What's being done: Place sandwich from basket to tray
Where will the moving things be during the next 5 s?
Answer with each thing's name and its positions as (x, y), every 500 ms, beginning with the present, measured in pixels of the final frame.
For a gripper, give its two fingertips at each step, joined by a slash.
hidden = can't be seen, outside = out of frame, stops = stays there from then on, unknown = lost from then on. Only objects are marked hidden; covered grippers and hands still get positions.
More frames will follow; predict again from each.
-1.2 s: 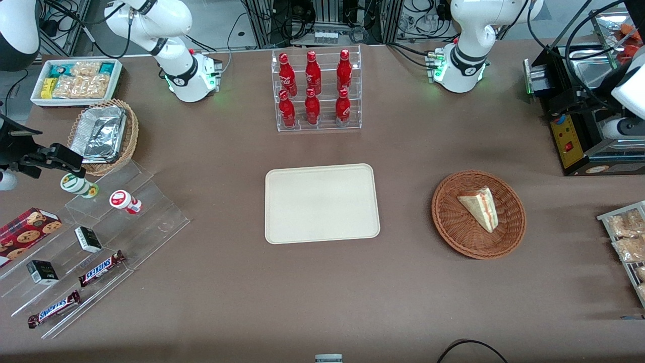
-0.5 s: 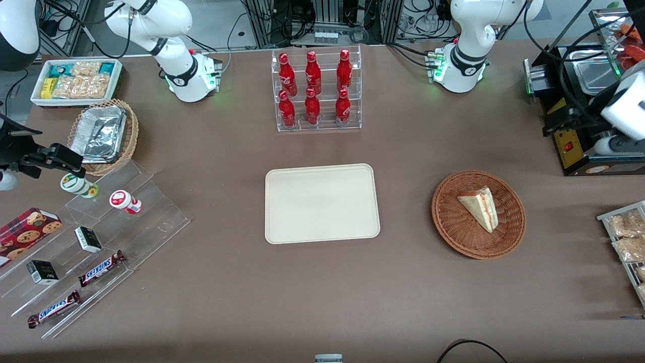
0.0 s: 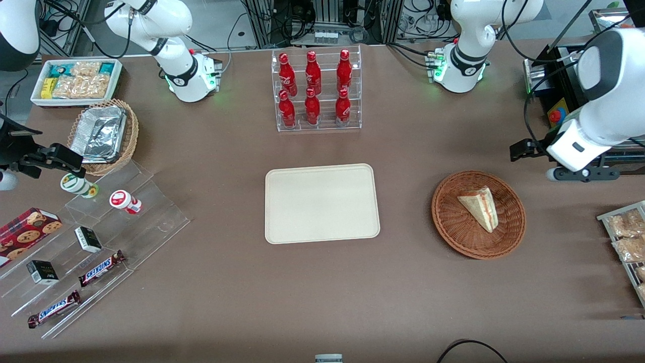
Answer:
wrapped triangular sandwich: (481, 208) (481, 208) (481, 208) (481, 208) (481, 208) (481, 208) (479, 208) (474, 208) (464, 208) (420, 208) (376, 208)
gripper: (513, 158)/(547, 158) (500, 170)/(532, 168) (496, 183)/(523, 172) (483, 195)/(505, 179) (480, 203)/(500, 185) (476, 208)/(495, 190) (473, 207)/(490, 190) (478, 203)/(485, 197) (463, 197)/(468, 195) (407, 193)/(412, 192) (357, 195)/(362, 194)

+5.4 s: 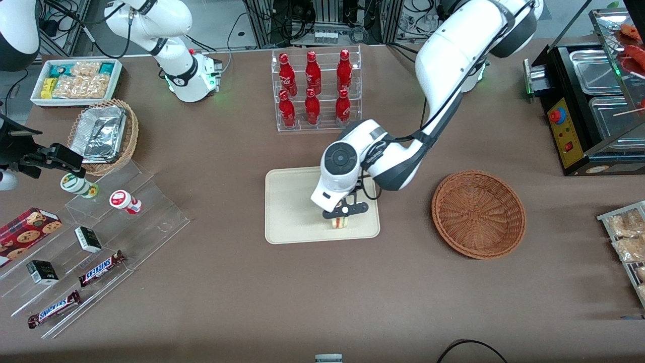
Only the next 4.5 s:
wrapped triangular sandwich: (339, 208) (326, 204) stops
gripper: (336, 195)/(341, 194) (324, 191)/(329, 190) (322, 195)/(329, 192) (310, 200)/(335, 193) (320, 201)/(348, 192) (367, 202)/(399, 194) (426, 190)/(459, 186) (439, 180)/(473, 177) (471, 165)/(507, 163) (492, 148)/(529, 148)

